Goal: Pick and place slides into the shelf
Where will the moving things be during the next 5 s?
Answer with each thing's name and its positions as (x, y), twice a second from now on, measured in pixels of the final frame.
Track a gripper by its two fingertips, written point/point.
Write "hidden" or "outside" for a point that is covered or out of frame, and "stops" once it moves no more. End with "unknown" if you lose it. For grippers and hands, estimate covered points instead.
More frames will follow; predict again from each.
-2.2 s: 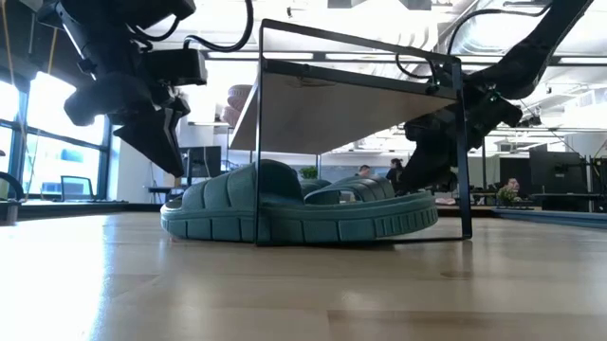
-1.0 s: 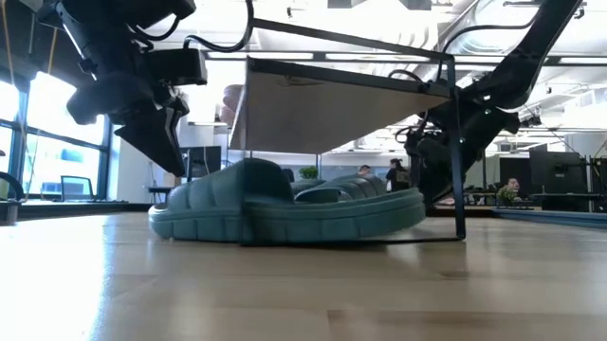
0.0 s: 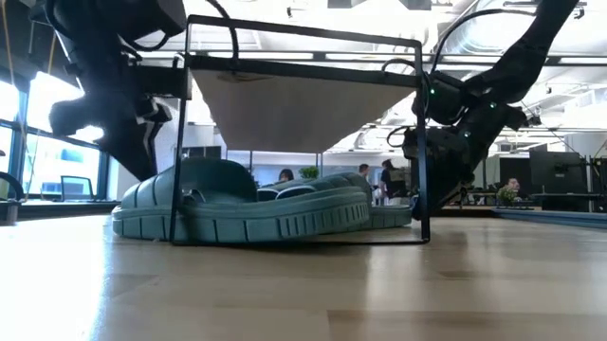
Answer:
teal slide sandal: (239, 207) (241, 207) (241, 207) (221, 206) (197, 206) (186, 206) stops
black metal frame shelf: (297, 127) (297, 127) (297, 127) (282, 126) (267, 126) (256, 124) stops
robot's left gripper: (157, 189)/(157, 189) (143, 196)/(143, 196) (129, 211)/(129, 211) (140, 211)/(140, 211) (133, 212)/(133, 212) (130, 214)/(130, 214) (132, 213)/(131, 213) (133, 212)/(133, 212) (139, 210)/(139, 210) stops
robot's right gripper: (415, 219)/(415, 219) (408, 189)/(409, 189) (398, 208)/(398, 208) (402, 215)/(402, 215) (405, 218)/(405, 218) (416, 227)/(416, 227) (416, 166)/(416, 166) (459, 87)/(459, 87) (447, 162)/(447, 162) (401, 205)/(401, 205) (355, 213)/(355, 213)

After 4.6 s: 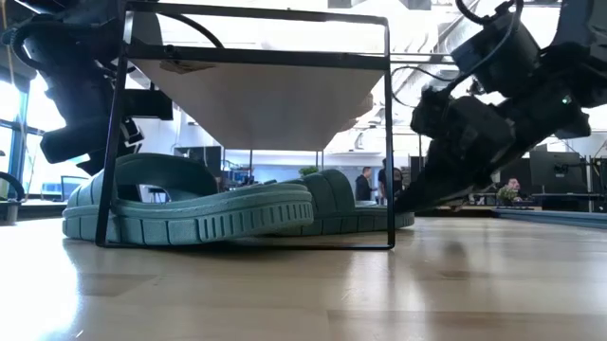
teal slide sandal: (186, 206) (186, 206) (181, 206) (184, 206) (184, 206) (184, 206) (184, 206) (185, 206) (186, 206) (176, 203) (158, 198)
teal slide sandal: (327, 207) (321, 206) (311, 205) stops
robot's left gripper: (141, 209)/(141, 209) (143, 209)/(143, 209) (148, 206)/(148, 206) (148, 207)/(148, 207) (115, 158)/(115, 158) (74, 148)/(71, 141) (90, 185)/(86, 157) (103, 200)/(101, 174) (112, 208)/(110, 187) (107, 198)/(107, 197) (107, 166)/(107, 166)
robot's right gripper: (393, 211)/(393, 211) (351, 211)/(351, 211) (334, 209)/(334, 209) (332, 209)/(332, 209) (333, 211)/(333, 211) (333, 211)/(333, 211) (333, 211)/(333, 211) (333, 212)/(333, 212) stops

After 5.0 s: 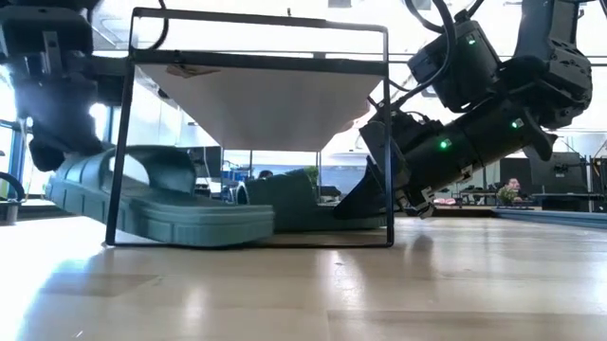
teal slide sandal: (158, 198) (136, 191) (114, 184) (95, 183) (87, 201) (89, 203) stops
robot's left gripper: (107, 166)/(107, 166) (96, 139)/(96, 139) (84, 139)/(84, 139) (48, 136)/(48, 136) (24, 169)/(24, 169) (23, 177)/(27, 173) (10, 188)/(20, 173) outside/(9, 160) outside outside outside

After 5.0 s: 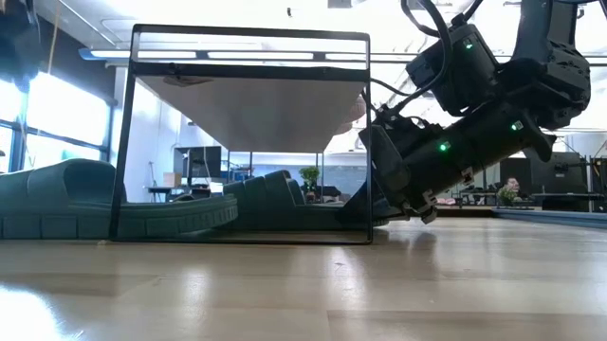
teal slide sandal: (90, 206) (90, 206) (97, 205) (105, 205) (112, 205) (135, 204) (154, 204) stops
robot's right gripper: (339, 221)/(339, 221) (341, 226)/(341, 226) (342, 227)/(342, 227) (341, 225)/(341, 225) (341, 225)/(341, 225) (341, 225)/(341, 225) (342, 223)/(342, 223) (334, 207)/(334, 207) (341, 199)/(341, 199) (357, 199)/(357, 199) (349, 214)/(349, 214)

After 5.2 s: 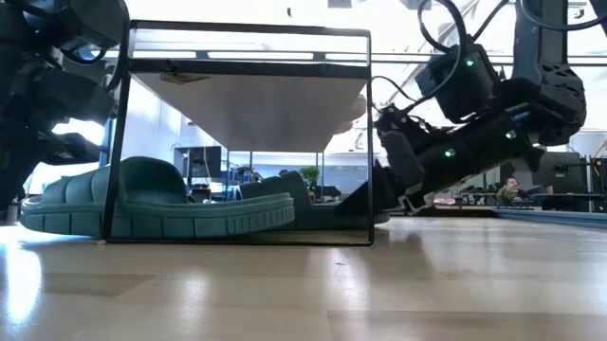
teal slide sandal: (156, 204) (152, 204) (149, 204) (147, 204) (146, 204) (145, 204) (145, 204) (144, 204) (143, 204) (142, 204) (148, 204)
black metal frame shelf: (249, 130) (249, 130) (249, 130) (249, 130) (249, 130) (251, 130) (253, 130) (253, 130) (253, 130) (253, 130) (261, 128)
robot's left gripper: outside outside outside outside (26, 206)/(26, 206) (68, 206)/(68, 206) (72, 198)/(72, 198) (59, 203)/(59, 203) (59, 200)/(59, 200) (41, 195)/(41, 195) (23, 218)/(23, 218)
robot's right gripper: (338, 212)/(338, 212) (313, 218)/(313, 218) stops

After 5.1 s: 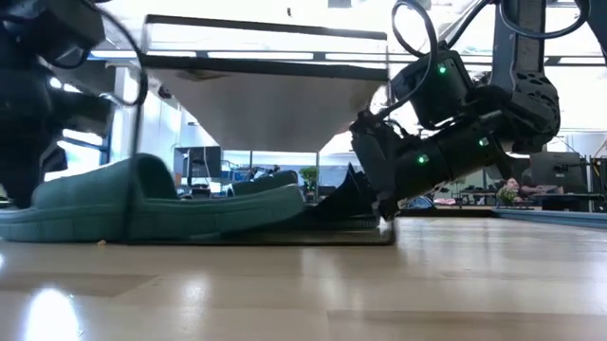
teal slide sandal: (149, 205) (168, 204) (170, 205) (173, 205) (175, 205) (187, 205) (203, 206) stops
black metal frame shelf: (263, 128) (274, 127) (274, 127) (278, 127) (284, 127) stops
robot's left gripper: (34, 218)/(34, 218) (57, 210)/(57, 210) (58, 210)/(58, 210) (60, 209)/(60, 209) (59, 209)/(59, 209) (59, 210)/(59, 210) (52, 210)/(52, 210) stops
robot's right gripper: (311, 218)/(311, 218) (312, 219)/(312, 219) (316, 217)/(316, 217) (327, 225)/(327, 225) (334, 232)/(334, 232) (339, 231)/(339, 231) (349, 223)/(349, 223) (353, 242)/(353, 242) (357, 245)/(357, 245) (367, 247)/(367, 247) (382, 246)/(382, 246)

